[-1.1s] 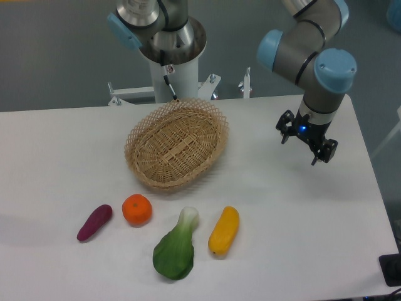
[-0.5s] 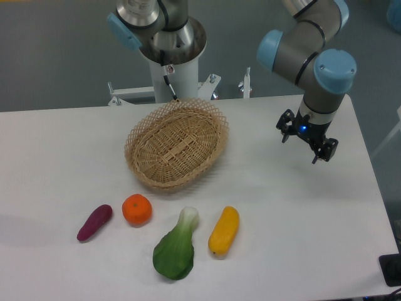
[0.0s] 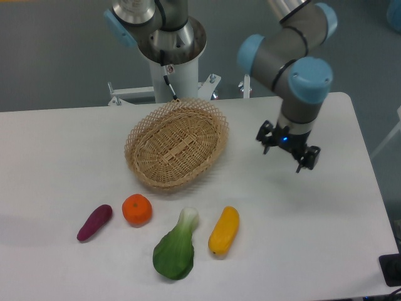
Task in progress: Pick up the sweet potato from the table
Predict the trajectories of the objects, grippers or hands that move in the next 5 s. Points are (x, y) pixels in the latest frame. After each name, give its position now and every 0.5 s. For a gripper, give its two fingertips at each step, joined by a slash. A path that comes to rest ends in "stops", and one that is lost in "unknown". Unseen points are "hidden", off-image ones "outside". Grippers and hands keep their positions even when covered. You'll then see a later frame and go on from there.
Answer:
purple sweet potato: (95, 223) (95, 223) (95, 223) (95, 223) (95, 223) (96, 227) (99, 231) (163, 212) (218, 187) (260, 164) (301, 141)
gripper: (299, 168)/(268, 152) (257, 190)/(224, 176) (190, 213)/(157, 199) (129, 224)/(102, 204) (112, 226)/(88, 205) (101, 222)/(95, 218) (98, 228)/(98, 227) (168, 210)/(167, 210) (239, 174)/(238, 173) (290, 146)/(288, 146) (310, 137)/(308, 136)

